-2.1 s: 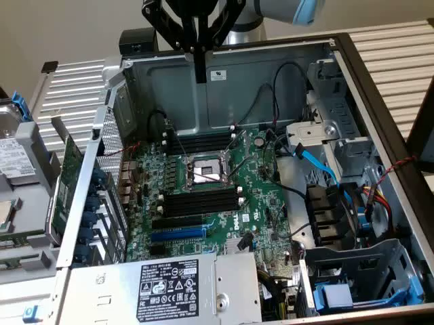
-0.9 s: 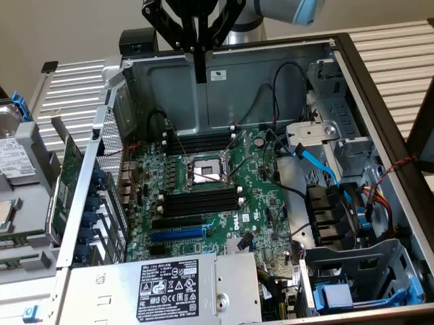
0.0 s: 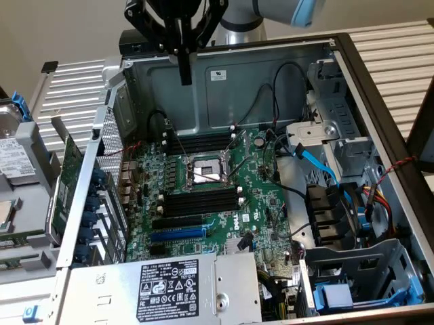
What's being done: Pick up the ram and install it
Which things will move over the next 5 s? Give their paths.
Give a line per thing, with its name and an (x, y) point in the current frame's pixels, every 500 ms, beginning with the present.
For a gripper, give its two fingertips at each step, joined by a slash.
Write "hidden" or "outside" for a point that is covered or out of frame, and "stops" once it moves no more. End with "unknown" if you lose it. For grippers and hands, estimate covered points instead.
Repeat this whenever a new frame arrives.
black robot gripper: (184, 85)/(189, 85) (173, 86)/(178, 86) (162, 88)/(167, 87) (150, 89)/(156, 88) (140, 90)/(145, 90) (130, 92)/(136, 91) (120, 93)/(126, 92) (111, 94)/(116, 93) (98, 96)/(104, 95) (86, 98)/(92, 97) (75, 99)/(81, 99)

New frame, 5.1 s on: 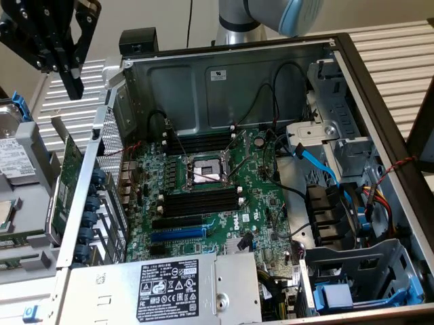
black robot gripper: (73, 100)/(79, 99) (63, 101)/(69, 101) (52, 103)/(58, 103) (39, 106)/(46, 105) (27, 109)/(33, 108) (14, 111)/(21, 111) outside outside outside outside outside

